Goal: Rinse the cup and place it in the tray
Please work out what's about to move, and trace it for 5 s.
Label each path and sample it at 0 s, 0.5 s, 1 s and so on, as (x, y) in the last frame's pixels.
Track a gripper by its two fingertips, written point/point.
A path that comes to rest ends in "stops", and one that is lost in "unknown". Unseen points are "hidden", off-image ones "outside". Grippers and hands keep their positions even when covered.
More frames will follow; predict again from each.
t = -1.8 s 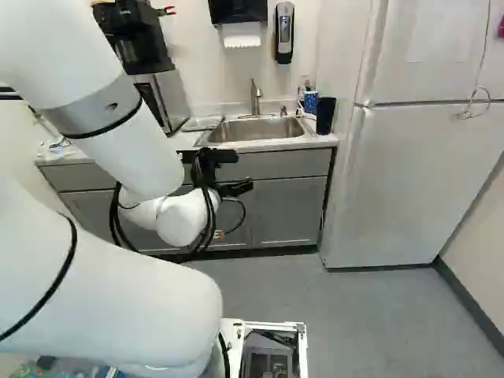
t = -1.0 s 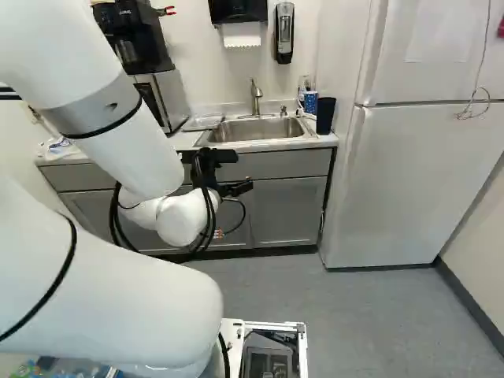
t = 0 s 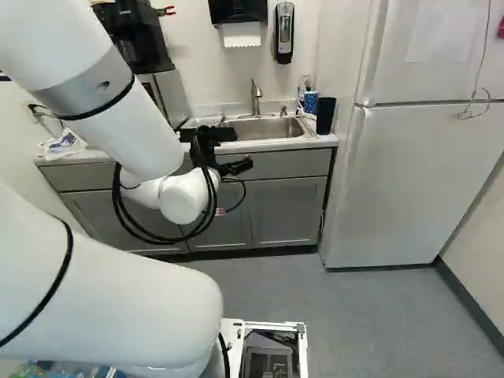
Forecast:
black gripper with orange tips: (209, 160)/(250, 161) (209, 148)/(250, 149) (209, 137)/(250, 137) (208, 127)/(250, 128) (208, 119)/(250, 120) (208, 112)/(250, 113) (207, 105)/(250, 106) (207, 98)/(250, 98) (206, 91)/(250, 91) (206, 82)/(249, 82) (206, 74)/(249, 74)

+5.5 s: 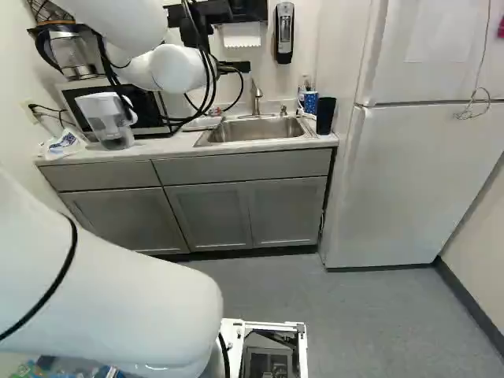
dark plastic cup: (325, 116) (326, 117) (326, 117) (327, 119) (323, 121) (316, 124) (316, 128) (322, 132) (326, 135) stops
metal faucet handle: (254, 85) (253, 85) (252, 85) (251, 85) (243, 87) (231, 89) (226, 90) stops

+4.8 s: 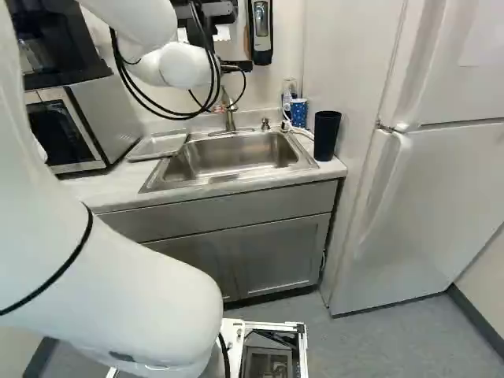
black gripper with orange tips: (210, 66)/(251, 66) (216, 68)/(254, 69) (221, 73)/(258, 75) (224, 78)/(259, 79) (223, 81)/(258, 83) (223, 80)/(257, 82) (223, 79)/(257, 81) (222, 79)/(257, 80) (220, 79)/(255, 81) (217, 84)/(255, 86) (214, 95)/(252, 97)

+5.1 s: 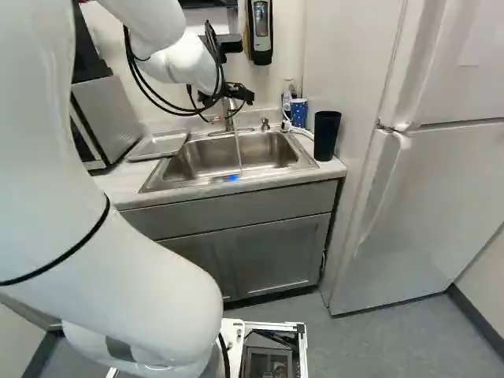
black gripper with orange tips: (213, 98)/(252, 99) (208, 117)/(250, 118) (206, 124)/(249, 124) (207, 118)/(248, 122) (207, 112)/(248, 120) (208, 106)/(247, 118) (216, 96)/(254, 114) (224, 88)/(261, 108) (234, 82)/(271, 102) (245, 78)/(282, 95) (255, 75)/(292, 88)

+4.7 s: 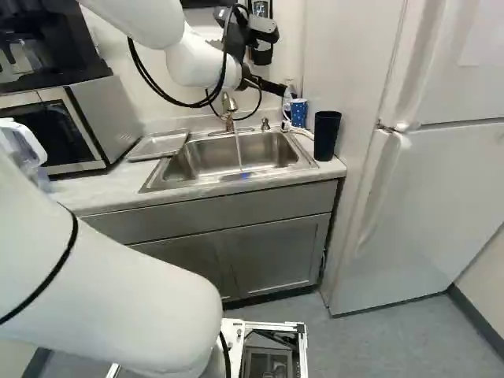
black gripper with orange tips: (249, 76)/(286, 92) (258, 73)/(295, 86) (265, 78)/(300, 92) (272, 82)/(304, 98) (279, 89)/(310, 106) (289, 100)/(316, 117) (296, 109)/(321, 126) (299, 114)/(323, 130) (302, 116)/(325, 130) (306, 115)/(328, 129) (313, 120)/(335, 135)

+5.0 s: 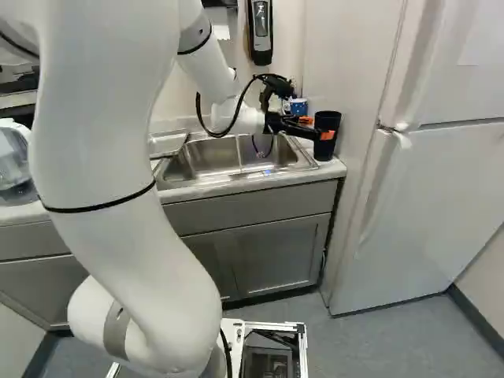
dark plastic cup: (326, 135) (326, 135) (326, 135) (327, 136) (327, 136) (321, 126) (315, 117) (307, 110) (298, 103) (288, 107) (282, 111)
black gripper with orange tips: (313, 120)/(335, 135) (318, 122)/(340, 137) (319, 122)/(341, 137) (322, 123)/(341, 135) (325, 123)/(341, 132) (319, 114)/(336, 123) (311, 106)/(329, 115) (302, 100)/(320, 108) (292, 94)/(312, 101) (280, 98)/(301, 104) (271, 100)/(294, 104)

